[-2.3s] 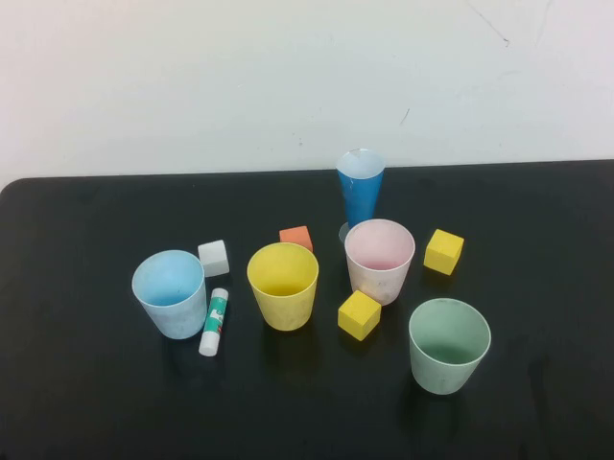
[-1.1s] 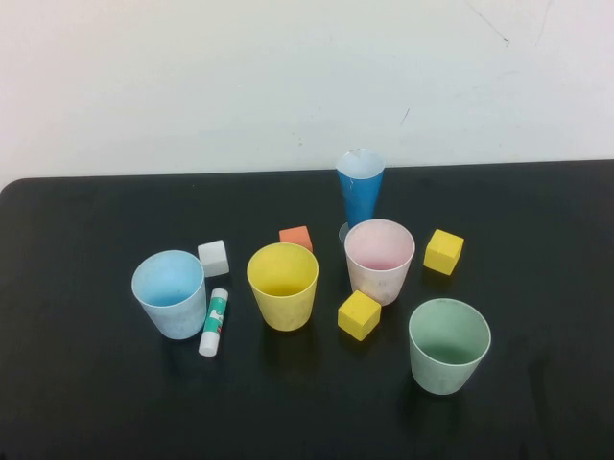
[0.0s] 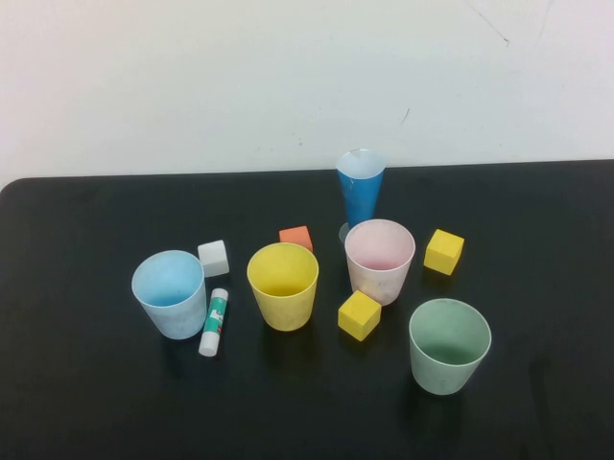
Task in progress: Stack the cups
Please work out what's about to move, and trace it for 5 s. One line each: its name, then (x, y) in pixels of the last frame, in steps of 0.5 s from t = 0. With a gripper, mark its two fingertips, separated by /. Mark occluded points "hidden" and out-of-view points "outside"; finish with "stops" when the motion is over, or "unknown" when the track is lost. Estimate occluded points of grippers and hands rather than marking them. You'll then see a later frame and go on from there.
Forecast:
light blue cup: (171, 293) (171, 293) (171, 293) (171, 293) (171, 293) (191, 236) (263, 245) (281, 272) stops
robot's left gripper: outside outside (27, 331)/(27, 331) (81, 278)/(125, 279) (130, 285)/(162, 284) (165, 258)/(166, 258) (271, 239)/(272, 240) (256, 237)/(275, 244) (201, 52)/(202, 53) (59, 202)/(60, 203) (28, 353)/(29, 353)
robot's right gripper: outside outside outside outside outside outside outside outside outside (565, 319)/(570, 308) (472, 312)/(486, 277)

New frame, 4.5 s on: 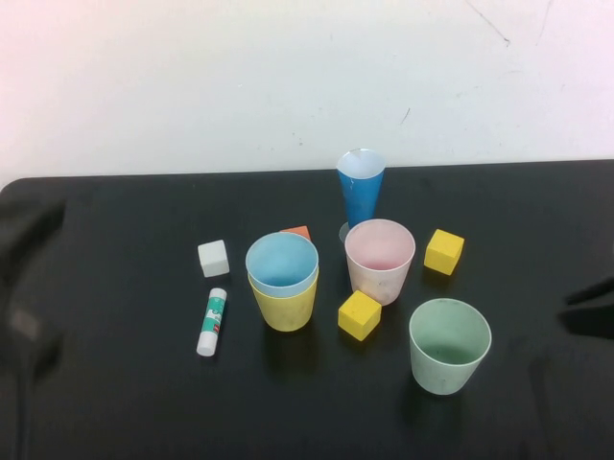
green cup: (448, 345) (448, 345) (446, 339) (416, 280) (390, 235) (384, 245) stops
robot's left gripper: (59, 202)/(60, 203) (28, 353)/(29, 353) (35, 359)/(35, 359) (33, 354)/(33, 354) (32, 352)/(33, 352) (33, 354)/(33, 354) (3, 357)/(4, 357) outside (17, 384)/(18, 384) (26, 396)/(26, 396) outside
robot's right gripper: (565, 319)/(570, 308) (472, 312)/(486, 277) (444, 313)/(446, 310) (388, 165)/(389, 163) (391, 200)/(393, 196) (446, 162)/(451, 146) outside outside outside stops

